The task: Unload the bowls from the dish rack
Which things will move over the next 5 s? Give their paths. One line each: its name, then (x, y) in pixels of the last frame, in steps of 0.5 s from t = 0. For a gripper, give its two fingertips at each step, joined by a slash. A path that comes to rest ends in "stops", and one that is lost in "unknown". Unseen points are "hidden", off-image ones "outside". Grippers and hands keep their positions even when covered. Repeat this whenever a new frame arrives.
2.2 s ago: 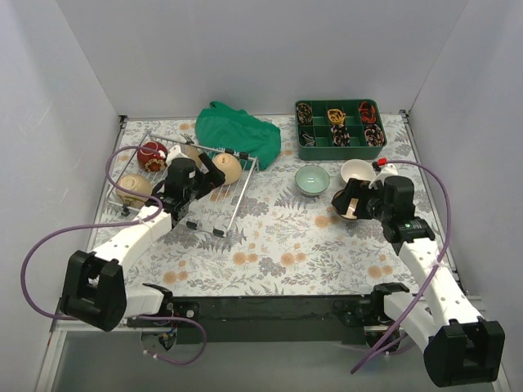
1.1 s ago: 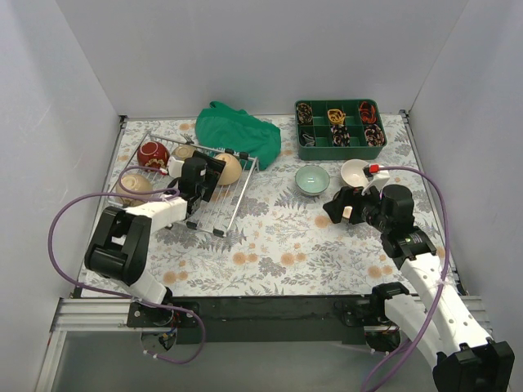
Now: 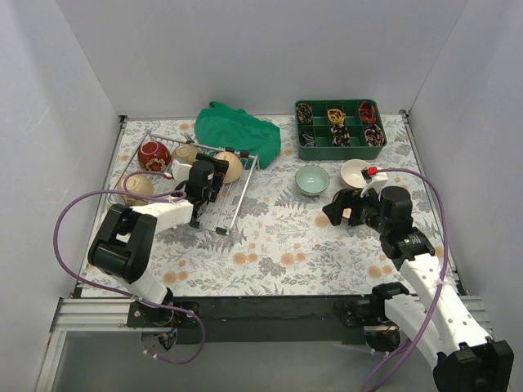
robot's left gripper: (217, 184)/(226, 161) (217, 182)/(225, 159) (218, 182)/(226, 159) (219, 185)/(228, 162) (219, 184)/(227, 162) (217, 182)/(224, 163) (214, 183)/(220, 165) (209, 183)/(215, 162) stops

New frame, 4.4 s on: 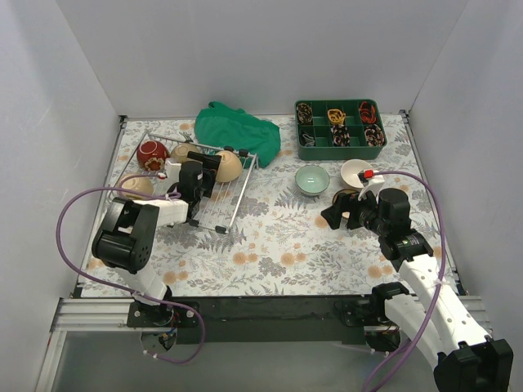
peach bowl with orange inside: (226, 167) (226, 167) (222, 168) (216, 163) (210, 159) (239, 178) (265, 207) (274, 221) (277, 228) hidden hidden
robot's left gripper: (213, 179)/(219, 156) (213, 178)/(218, 159) (209, 179)/(214, 161) (192, 174)/(205, 158) (191, 158)/(213, 159) (223, 165)/(240, 183) (258, 197)/(265, 222) (268, 211)/(271, 236) (269, 216)/(271, 241) (263, 204)/(272, 233) (222, 169)/(249, 189)
robot's right gripper: (322, 211)/(344, 206) (322, 212)/(344, 206) (322, 212)/(344, 207) (319, 214)/(340, 208) (312, 217)/(331, 211) (299, 215)/(317, 205) (290, 193)/(304, 178) (278, 223)/(282, 207) (272, 233)/(271, 230) (279, 226)/(279, 225) (347, 183)/(348, 183)

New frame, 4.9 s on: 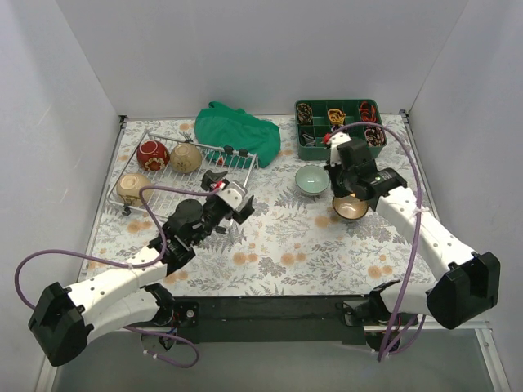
robot's left gripper: (229, 173)/(254, 195) (189, 160)/(222, 166) (178, 158)/(212, 161) (176, 158)/(210, 161) (175, 159)/(209, 161) (172, 162)/(203, 163) (162, 162)/(191, 163) (135, 164)/(163, 163) (128, 178)/(154, 180) (128, 177)/(153, 180) (127, 179)/(151, 183)
robot's right gripper: (334, 187)/(335, 186) (385, 191)/(386, 191) (376, 194)/(378, 195) (370, 190)/(385, 194) (354, 167)/(380, 173) (313, 188)/(338, 182) (306, 202)/(328, 193) (303, 204)/(325, 193) (302, 206)/(323, 195) stops

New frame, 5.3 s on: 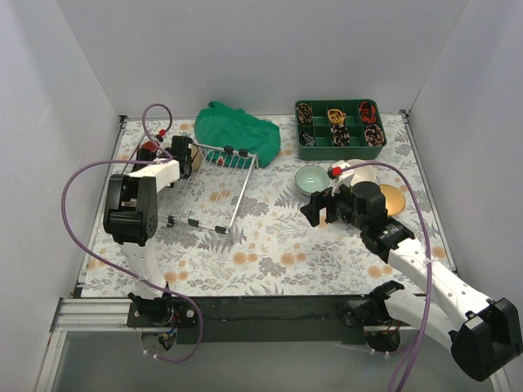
cream bowl with white inside: hidden hidden (151, 191) (160, 183) (175, 176) (201, 172) (231, 174) (235, 177) (237, 182) hidden (352, 155)
robot's left gripper: (129, 180)/(152, 185) (134, 183)/(154, 187) (144, 182)/(165, 185) (150, 175)/(172, 174) (163, 166)/(185, 161) (192, 167)/(210, 158) (215, 175)/(226, 164) (223, 179)/(230, 167) (224, 184)/(232, 173) (188, 167)/(215, 162) (174, 175)/(203, 170)
robot's right gripper: (301, 208)/(322, 196) (301, 208)/(322, 196) (301, 207)/(322, 196) (301, 207)/(322, 196) (295, 212)/(313, 199) (278, 214)/(291, 201) (248, 207)/(258, 188) (228, 201)/(235, 186) (232, 200)/(232, 199) (280, 197)/(280, 196) (334, 165)/(335, 164)

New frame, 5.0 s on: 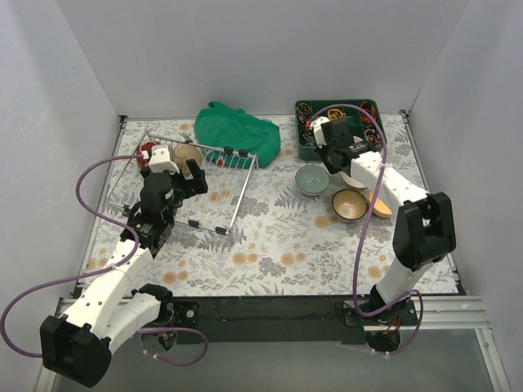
cream bowl with white inside: (351, 154) (358, 169) stops
robot's left gripper: (174, 175)/(203, 170) (175, 177)/(205, 173) (175, 177)/(205, 173) (175, 177)/(205, 174) (175, 178)/(205, 174) (175, 179)/(205, 175) (170, 178)/(198, 169) (163, 157)/(193, 161) (176, 145)/(198, 162) (180, 151)/(198, 169) (179, 152)/(196, 169)
robot's right gripper: (334, 165)/(335, 164) (346, 175)/(347, 175) (345, 176)/(349, 174) (341, 173)/(349, 171) (343, 173)/(345, 172) (339, 171)/(348, 169) (329, 176)/(353, 172) (318, 196)/(339, 190) (315, 201)/(335, 193) (313, 203)/(332, 195) (312, 203)/(332, 196)

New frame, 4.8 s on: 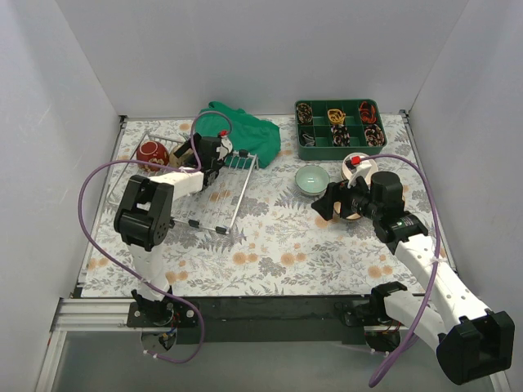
tan bowl with dark inside: (185, 158) (188, 158) hidden hidden hidden (232, 176) (248, 184) (248, 185) hidden hidden hidden
robot's left gripper: (178, 152)/(196, 170) (186, 154)/(200, 167) (186, 157)/(202, 168) (188, 163)/(209, 168) (200, 164)/(221, 161) (222, 180)/(237, 171) (236, 185)/(245, 173) (237, 190)/(245, 178) (214, 174)/(234, 168) (172, 180)/(202, 177) (165, 183)/(196, 179)
robot's right gripper: (312, 203)/(332, 196) (312, 204)/(331, 196) (311, 206)/(330, 198) (303, 210)/(319, 201) (281, 219)/(293, 206) (261, 210)/(271, 194) (246, 204)/(254, 186) (244, 198)/(244, 198) (267, 206)/(267, 206) (323, 199)/(323, 199) (338, 201)/(338, 201)

